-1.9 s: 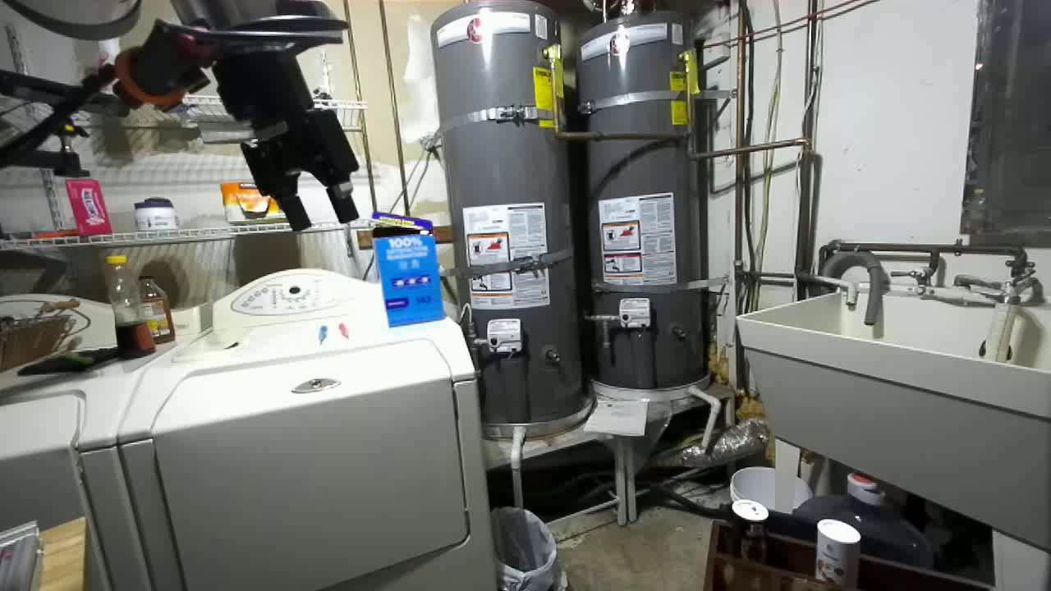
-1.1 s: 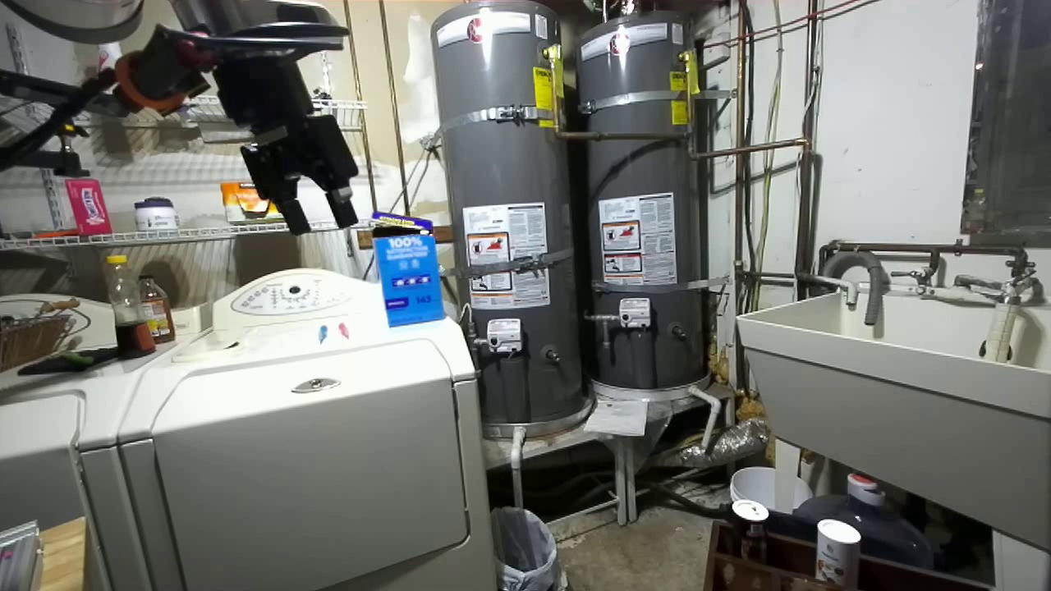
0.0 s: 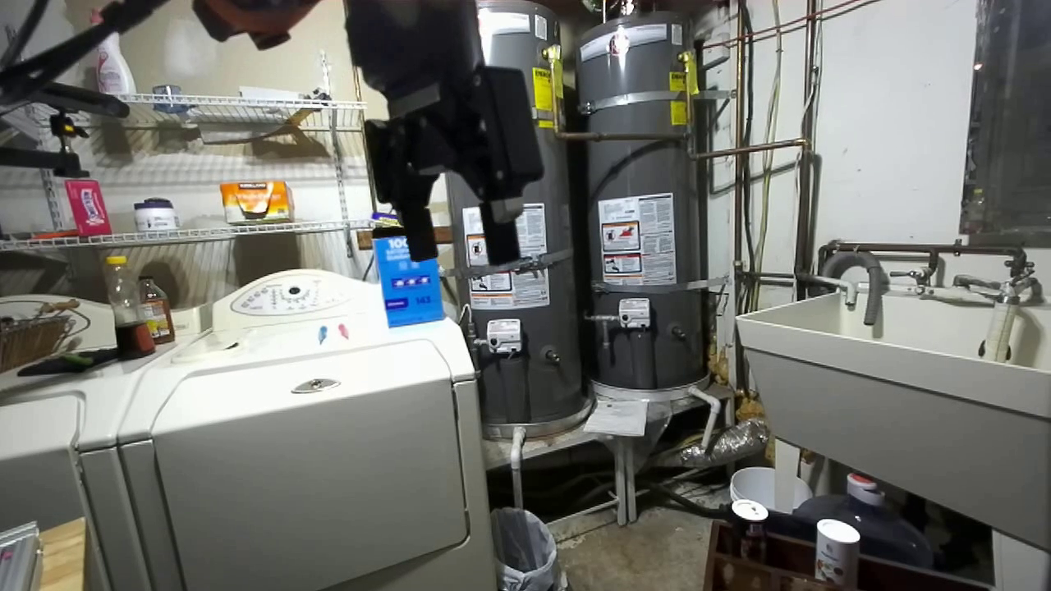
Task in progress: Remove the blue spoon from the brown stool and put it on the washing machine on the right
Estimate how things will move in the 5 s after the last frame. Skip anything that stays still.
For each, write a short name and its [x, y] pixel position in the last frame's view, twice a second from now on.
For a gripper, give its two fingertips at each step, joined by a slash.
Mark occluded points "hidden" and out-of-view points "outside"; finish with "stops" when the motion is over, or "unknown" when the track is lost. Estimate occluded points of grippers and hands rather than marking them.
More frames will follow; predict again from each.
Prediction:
gripper: [507, 261]/[432, 260] [548, 261]/[468, 260] [704, 269]/[568, 264] [837, 384]/[667, 334] [882, 444]/[706, 371] outside/[878, 380] outside/[1022, 491] outside/[1030, 519] outside/[1000, 531] outside outside

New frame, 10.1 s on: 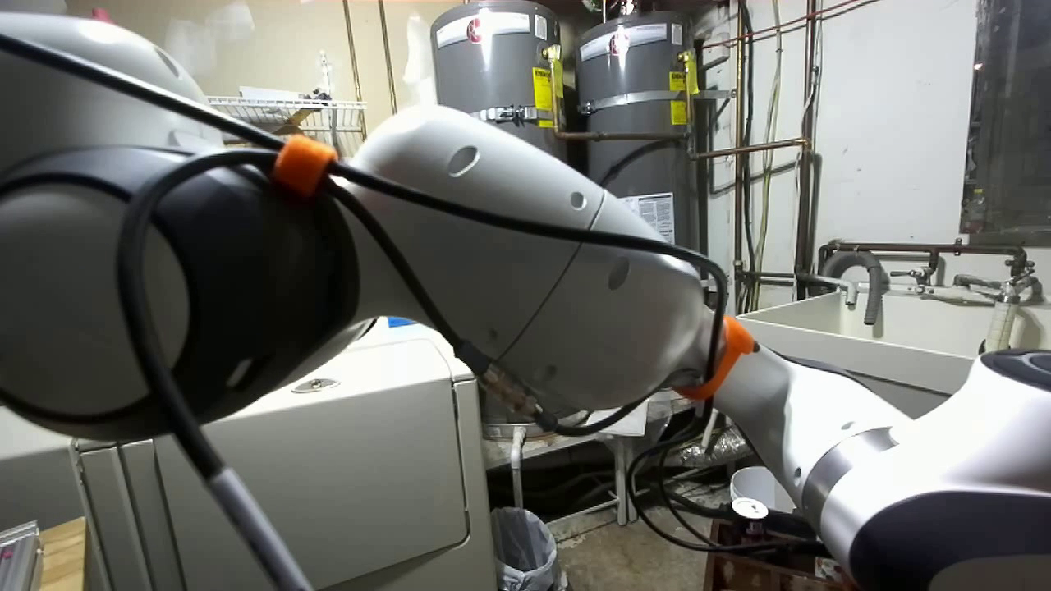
blue spoon: hidden hidden hidden hidden hidden hidden hidden [746, 315] [656, 312] [590, 319] [563, 310]
gripper: outside outside outside outside outside outside [1000, 510]/[996, 507] [842, 348]/[839, 347] [679, 291]/[677, 290] [600, 312]/[599, 311] [601, 314]/[600, 314]

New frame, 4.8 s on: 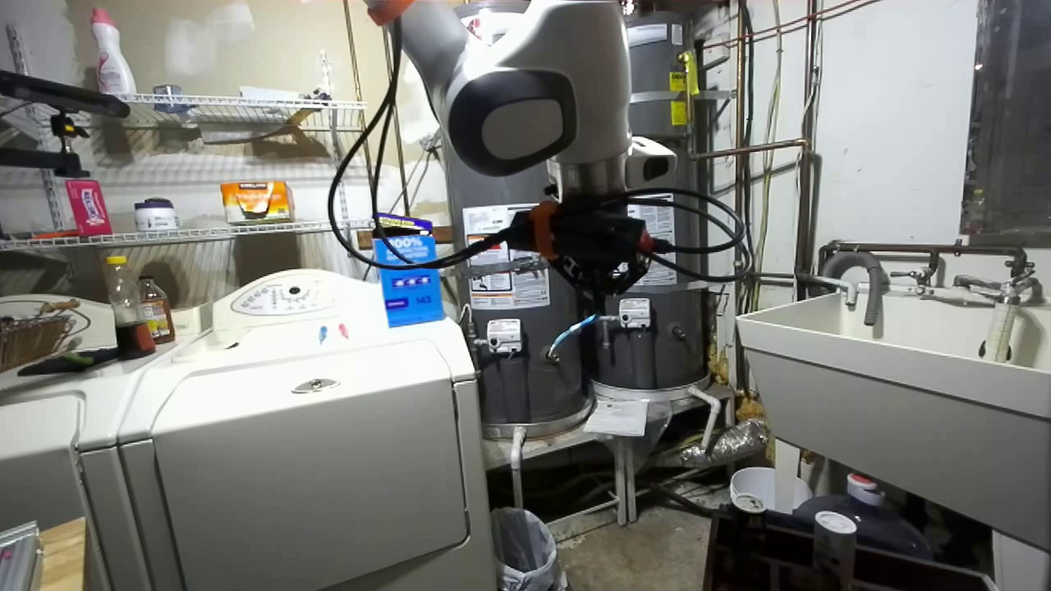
blue spoon: [576, 328] [543, 283] [511, 240] [503, 242] [486, 251] [457, 263] [430, 268] [427, 272] [421, 281] [411, 294] [404, 307]
gripper: [604, 314]/[602, 314] [578, 279]/[577, 279] [532, 226]/[531, 226] [525, 230]/[524, 230] [521, 235]/[520, 235] [480, 253]/[479, 253] [457, 253]/[456, 253] [455, 257]/[454, 257] [447, 276]/[446, 276] [421, 292]/[420, 292] [418, 304]/[417, 304]

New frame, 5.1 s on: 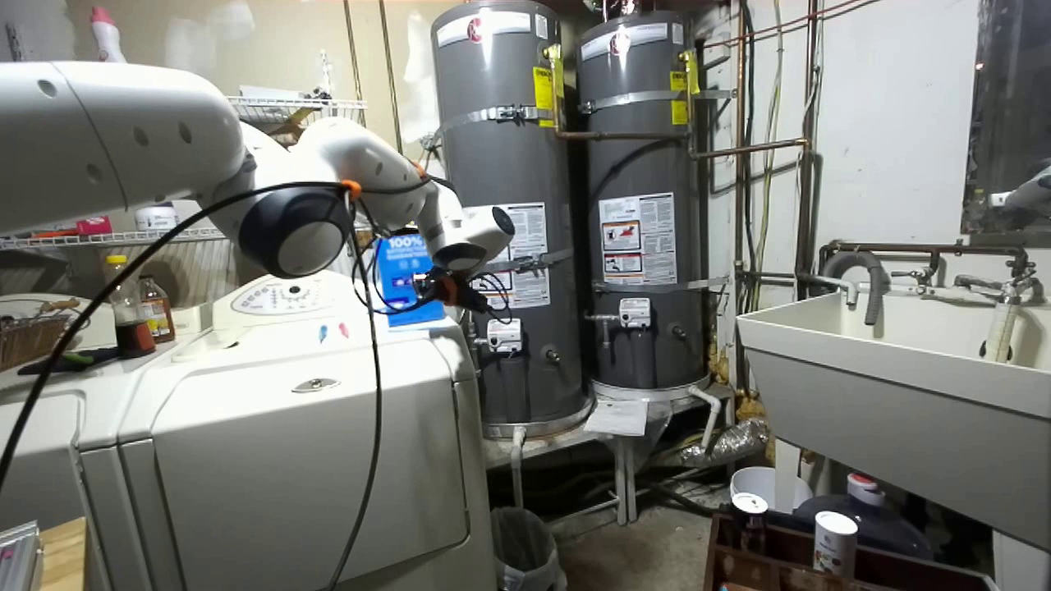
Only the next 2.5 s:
blue spoon: [404, 309] [399, 313] [396, 320] [392, 327] [387, 336] [389, 341]

